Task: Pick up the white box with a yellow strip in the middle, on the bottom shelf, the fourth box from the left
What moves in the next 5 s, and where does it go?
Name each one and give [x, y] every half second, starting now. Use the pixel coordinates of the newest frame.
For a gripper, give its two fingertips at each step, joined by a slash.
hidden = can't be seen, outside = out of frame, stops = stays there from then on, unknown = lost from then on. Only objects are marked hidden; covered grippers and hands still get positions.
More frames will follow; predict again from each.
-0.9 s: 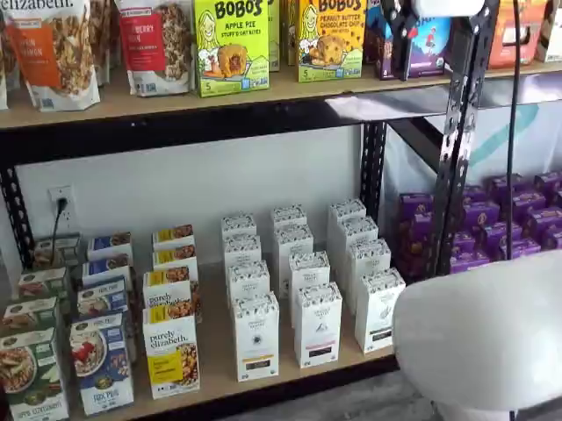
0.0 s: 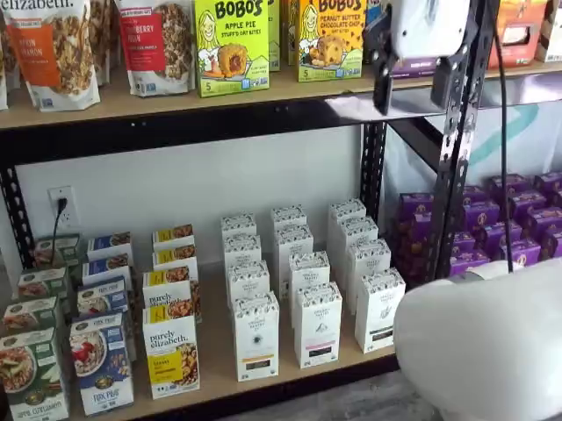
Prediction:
gripper: [383, 107]/[435, 103] [359, 159]/[408, 155] [339, 197]/[386, 190] [317, 227]/[363, 220] [296, 261]/[341, 254] [285, 290]/[328, 280] [270, 312]/[313, 303] [264, 324]/[305, 315] [267, 325]/[306, 315] [263, 330]/[299, 320] [259, 333]/[294, 323]

